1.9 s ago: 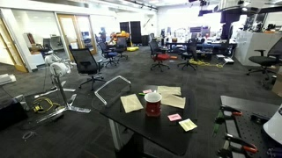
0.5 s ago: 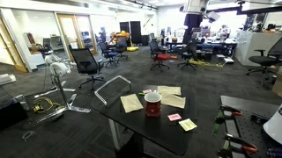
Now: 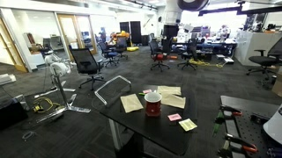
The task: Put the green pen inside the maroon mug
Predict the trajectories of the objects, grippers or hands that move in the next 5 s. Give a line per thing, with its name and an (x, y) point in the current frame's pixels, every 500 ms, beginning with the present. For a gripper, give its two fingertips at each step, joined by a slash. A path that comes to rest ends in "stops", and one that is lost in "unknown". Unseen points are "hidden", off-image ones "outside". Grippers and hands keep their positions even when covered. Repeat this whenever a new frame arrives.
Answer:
gripper: (167, 55)/(164, 59) (159, 63)/(156, 69) (157, 74)/(154, 81) (155, 77)/(153, 84) (153, 77)/(151, 83) (148, 78)/(145, 84) (149, 82)/(145, 88) (150, 85)/(146, 91) (149, 89)/(147, 94) (149, 91)/(146, 95) (147, 94)/(146, 95)

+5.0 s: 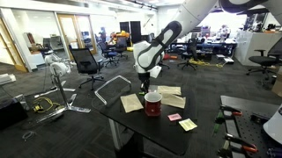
green pen: (149, 95) (147, 91) (148, 80) (154, 73) (158, 70) (157, 72) (153, 77) (147, 77) (141, 75) (142, 73) (143, 71)
gripper: (147, 94)/(146, 95) (145, 90)/(145, 91) (147, 80)/(146, 81) (153, 72)/(152, 73) (156, 69)/(155, 70) (156, 71)/(155, 72) (151, 76)/(151, 77) (145, 76)/(146, 77) (140, 74)/(140, 75) (138, 73)/(139, 74) (141, 71)/(143, 71)

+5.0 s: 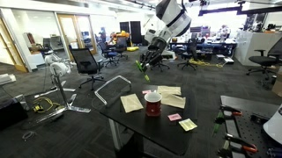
green pen: (143, 71) (146, 68) (148, 66) (150, 68) (149, 73) (150, 78) (151, 83) (153, 88) (154, 91) (150, 100) (150, 100)
gripper: (141, 71)/(143, 71) (147, 66)/(149, 67) (147, 67)/(149, 67) (148, 68)/(150, 69) (147, 73)/(150, 74) (149, 78)/(151, 79) (150, 83)/(152, 84) (151, 88)/(153, 88) (151, 90)/(155, 91) (148, 89)/(160, 91) (145, 80)/(159, 83)

